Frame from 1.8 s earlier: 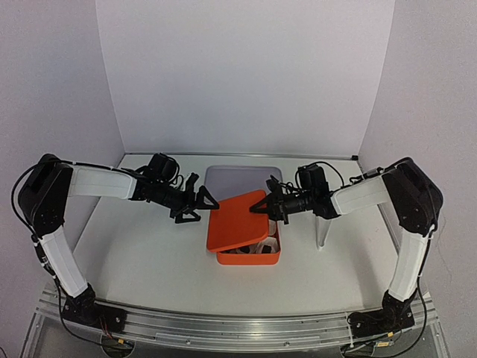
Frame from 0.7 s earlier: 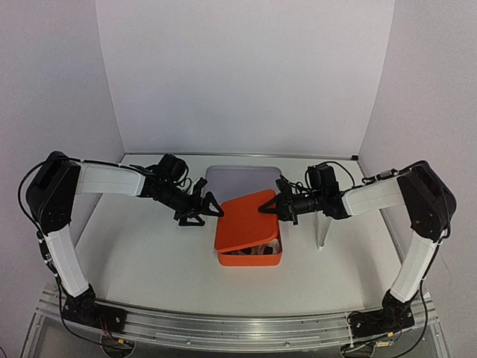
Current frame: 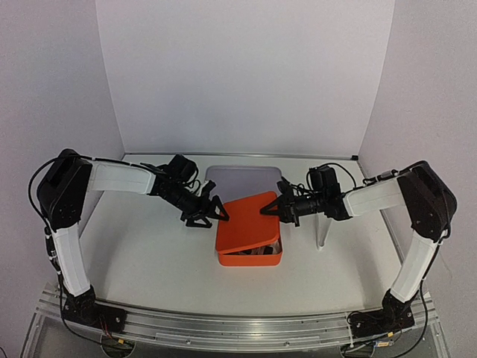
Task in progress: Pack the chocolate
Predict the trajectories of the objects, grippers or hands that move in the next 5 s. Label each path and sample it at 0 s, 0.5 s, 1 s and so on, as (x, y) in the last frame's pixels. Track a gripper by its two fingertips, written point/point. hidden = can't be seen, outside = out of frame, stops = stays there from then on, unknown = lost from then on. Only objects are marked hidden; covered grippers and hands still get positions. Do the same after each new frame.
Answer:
orange box lid: (248, 222) (250, 224) (250, 226) (252, 228) (255, 229) (258, 230) stops
orange chocolate box: (250, 239) (251, 239) (251, 239) (252, 239) (255, 240) (259, 240) stops
robot's left gripper: (211, 225)/(228, 218) (216, 224)/(229, 219) (220, 228)/(230, 224) (221, 226)/(231, 224) (223, 228)/(232, 225) (226, 225)/(235, 223) (228, 226)/(238, 224) (231, 232)/(241, 230) (229, 231)/(241, 229) (227, 228)/(243, 226) (220, 223)/(243, 220)
robot's right gripper: (262, 211)/(263, 213) (265, 214)/(266, 217) (267, 215)/(269, 219) (271, 222)/(276, 229) (278, 221)/(287, 230) (284, 220)/(295, 229) (284, 226)/(296, 234) (280, 226)/(291, 234) (278, 225)/(290, 233) (279, 228)/(292, 235) (280, 225)/(295, 232)

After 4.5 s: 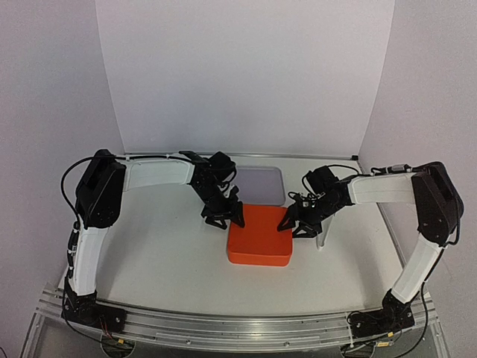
orange box lid: (260, 230) (260, 230) (259, 227) (257, 225) (256, 224) (256, 223) (256, 223) (256, 223) (255, 223) (254, 222) (251, 221)
orange chocolate box: (260, 238) (260, 238) (258, 236) (256, 234) (255, 233) (255, 232) (255, 232) (255, 232) (254, 232) stops
robot's left gripper: (227, 228)/(243, 226) (220, 223)/(243, 220) (223, 221)/(242, 216) (226, 218)/(241, 214) (228, 217)/(240, 212) (218, 214)/(240, 207) (208, 201)/(232, 195) (221, 197)/(240, 196) (226, 205)/(242, 204) (230, 209)/(242, 207) (231, 206)/(238, 203)
robot's right gripper: (279, 228)/(292, 235) (280, 225)/(295, 232) (278, 223)/(292, 230) (277, 222)/(287, 228) (277, 221)/(285, 226) (277, 215)/(292, 223) (275, 194)/(290, 197) (278, 205)/(290, 203) (277, 211)/(288, 210) (278, 208)/(284, 209) (278, 206)/(282, 207)

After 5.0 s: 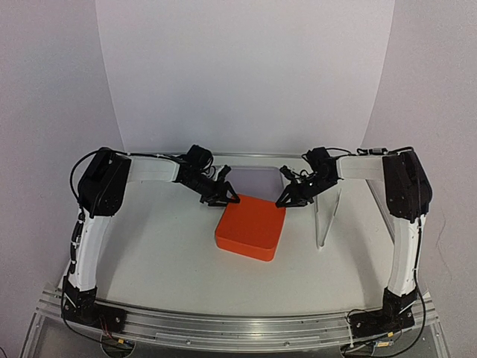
robot's left gripper: (231, 206)/(238, 203) (231, 205)/(242, 202) (233, 204)/(245, 201) (233, 205)/(246, 201) (233, 207)/(245, 203) (230, 209)/(240, 205) (230, 210)/(238, 205) (229, 211)/(237, 206) (228, 207)/(235, 202) (220, 215)/(232, 210) (211, 221)/(234, 212)
robot's right gripper: (278, 206)/(282, 207) (276, 206)/(283, 208) (280, 207)/(294, 211) (280, 210)/(294, 217) (276, 211)/(286, 219) (277, 213)/(283, 221) (275, 213)/(282, 221) (275, 214)/(282, 222) (272, 210)/(281, 219) (266, 208)/(277, 217) (263, 209)/(278, 219)

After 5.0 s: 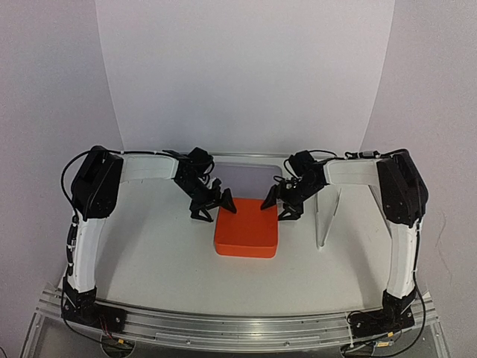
orange box lid: (247, 222) (247, 231) (246, 233) (246, 233) (246, 233) (248, 231) (243, 230) (236, 230) stops
robot's left gripper: (211, 221)/(234, 212) (205, 226)/(228, 219) (207, 211)/(229, 204) (202, 209)/(220, 205) (216, 223)/(226, 221) (220, 221)/(225, 220) (220, 214)/(224, 214) (213, 202)/(232, 200) (145, 190)/(167, 178) (196, 219)/(210, 213) (211, 218)/(217, 215)
robot's right gripper: (263, 209)/(278, 219) (265, 218)/(283, 227) (267, 215)/(286, 222) (270, 214)/(286, 222) (266, 222)/(279, 229) (269, 222)/(278, 227) (268, 215)/(275, 219) (267, 206)/(280, 212) (305, 200)/(326, 210) (256, 216)/(274, 220) (256, 221)/(267, 224)

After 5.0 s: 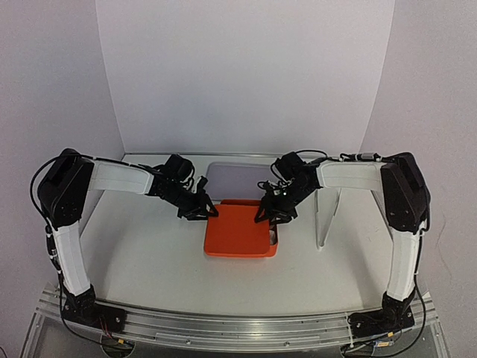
orange box lid: (238, 230) (241, 223) (245, 216) (245, 214) (250, 214) (245, 219) (248, 220) (248, 221) (248, 221) (249, 219) (250, 215)
robot's left gripper: (211, 218)/(217, 215) (214, 205)/(220, 203) (221, 201)/(226, 199) (221, 199)/(226, 198) (224, 200)/(230, 199) (219, 207)/(228, 205) (221, 208)/(231, 207) (210, 217)/(232, 213) (199, 231)/(218, 233) (232, 249)/(247, 255) (236, 241)/(254, 248)
robot's right gripper: (256, 221)/(267, 224) (263, 214)/(269, 216) (270, 209)/(275, 212) (271, 209)/(276, 212) (276, 208)/(280, 211) (271, 210)/(276, 213) (270, 201)/(284, 209) (267, 201)/(285, 210) (268, 202)/(287, 207) (253, 187)/(269, 191) (247, 192)/(260, 196)

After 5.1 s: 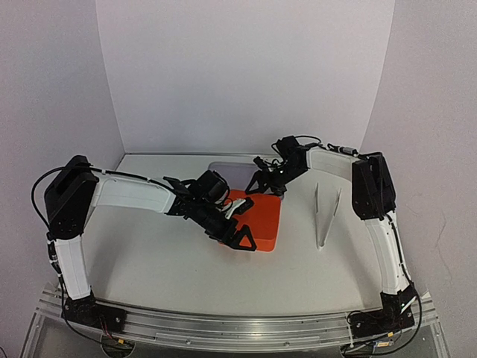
orange box lid: (250, 215) (249, 216) (245, 226) (242, 229) (242, 228) (242, 227) (241, 227) (238, 228) (235, 229) stops
orange chocolate box: (250, 224) (249, 224) (245, 234) (242, 237) (242, 237) (242, 236) (241, 236) (240, 236) (238, 238) (238, 241) (238, 242)
robot's left gripper: (236, 241)/(254, 248) (227, 240)/(249, 247) (208, 231)/(230, 232) (199, 225)/(223, 224) (199, 228)/(215, 222) (211, 227)/(219, 224) (213, 225)/(223, 224) (212, 227)/(224, 226) (210, 228)/(234, 226) (202, 235)/(229, 233) (205, 238)/(233, 238)
robot's right gripper: (247, 193)/(260, 196) (253, 203)/(265, 206) (258, 227)/(272, 229) (262, 229)/(280, 235) (257, 231)/(274, 237) (255, 235)/(272, 241) (257, 236)/(272, 243) (262, 241)/(269, 245) (251, 241)/(268, 249) (254, 249)/(273, 257) (251, 252)/(271, 260)

